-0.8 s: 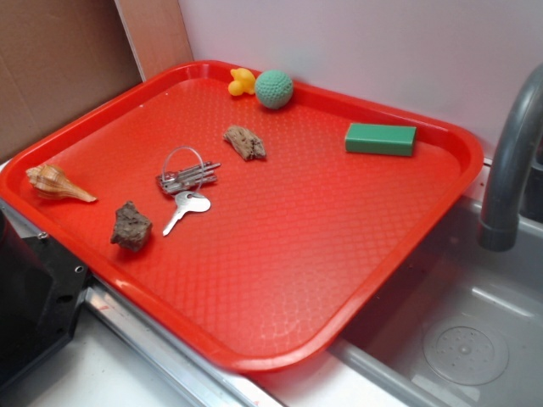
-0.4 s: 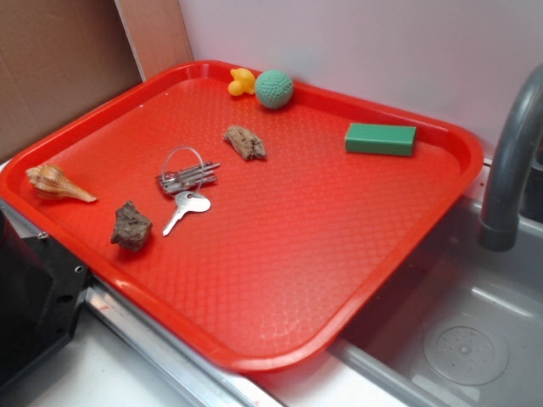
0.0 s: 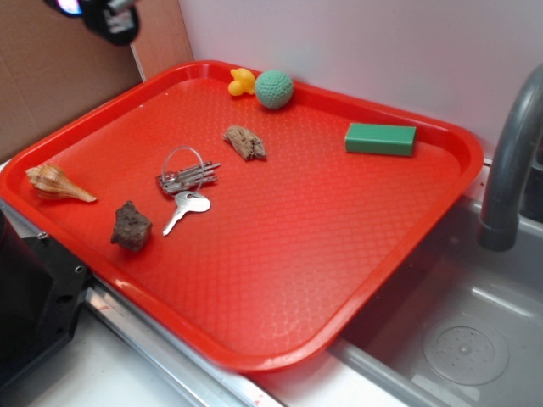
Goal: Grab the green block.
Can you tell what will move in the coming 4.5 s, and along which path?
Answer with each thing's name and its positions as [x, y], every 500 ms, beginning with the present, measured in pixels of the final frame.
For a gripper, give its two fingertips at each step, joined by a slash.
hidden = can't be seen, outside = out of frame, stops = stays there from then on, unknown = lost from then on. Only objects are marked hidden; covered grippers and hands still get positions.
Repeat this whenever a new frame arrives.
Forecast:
green block: [380, 139] [380, 139] [380, 139] [381, 139] [383, 140] [387, 142] [396, 144] [395, 142] [327, 102] [228, 51]
robot's right gripper: [81, 17]/[123, 36] [202, 68]/[226, 90] [308, 89]/[323, 120] [326, 91]/[339, 126] [335, 117]/[356, 150] [362, 129]/[378, 162] [375, 140]/[383, 175] [385, 155]/[390, 183] [335, 134]/[342, 161] [157, 42]/[175, 51]

